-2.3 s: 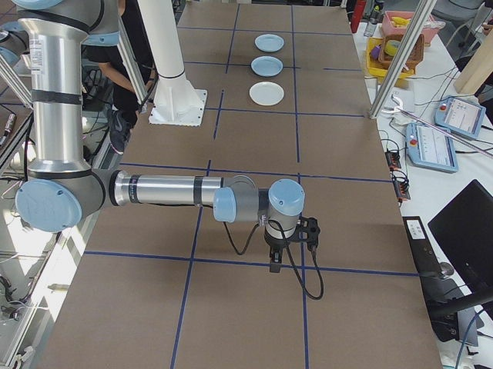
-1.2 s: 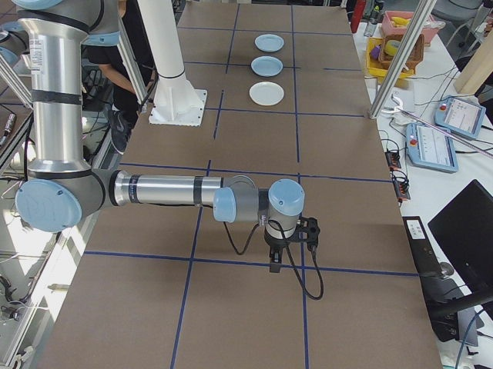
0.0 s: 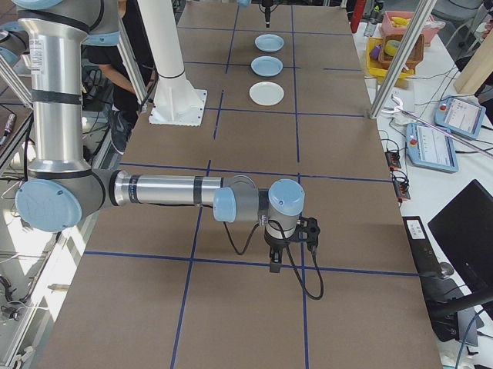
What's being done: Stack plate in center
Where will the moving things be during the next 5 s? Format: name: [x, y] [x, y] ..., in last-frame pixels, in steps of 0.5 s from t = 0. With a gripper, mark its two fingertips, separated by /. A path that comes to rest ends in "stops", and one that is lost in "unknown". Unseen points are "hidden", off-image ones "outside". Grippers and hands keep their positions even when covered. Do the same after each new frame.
light blue plate: [270, 43] [270, 43] [270, 43] [269, 43] [267, 42] [264, 41] [265, 42] [268, 44] [270, 47] [268, 56] [267, 62]
left gripper: [267, 28]/[267, 25] [268, 31]/[268, 28] [270, 34]/[270, 32] [270, 37]/[270, 34] [268, 35]/[268, 34] [266, 34]/[266, 33] [266, 35]/[266, 33] [268, 37]/[268, 35] [269, 40]/[269, 38] [267, 49]/[267, 47] [266, 51]/[266, 49]

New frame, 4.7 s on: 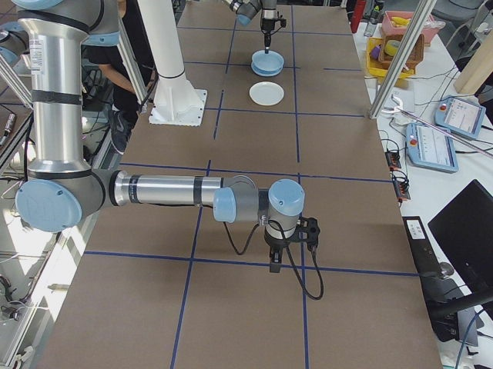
white plate: [267, 94] [267, 94] [267, 94] [267, 94] [267, 94] [267, 94] [267, 94] [267, 94] [266, 94] [271, 87] [272, 76]
left gripper: [267, 53]/[267, 52] [266, 49]/[266, 46] [265, 46]/[265, 43] [265, 58]/[265, 55] [266, 70]/[266, 67] [266, 81]/[266, 78] [265, 84]/[265, 81] [264, 86]/[264, 84] [265, 84]/[265, 82] [269, 76]/[269, 74] [271, 65]/[271, 63]

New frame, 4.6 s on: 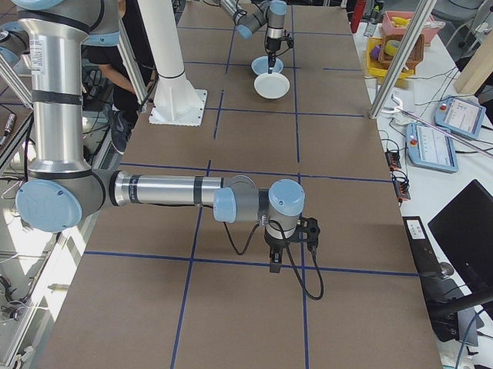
white plate: [272, 85] [272, 74] [271, 63] [267, 58] [267, 62] stops
left gripper: [270, 74]/[270, 72] [271, 62]/[271, 61] [272, 52]/[272, 50] [269, 48]/[269, 47] [270, 46]/[270, 43] [270, 43]/[270, 40] outside outside outside outside outside

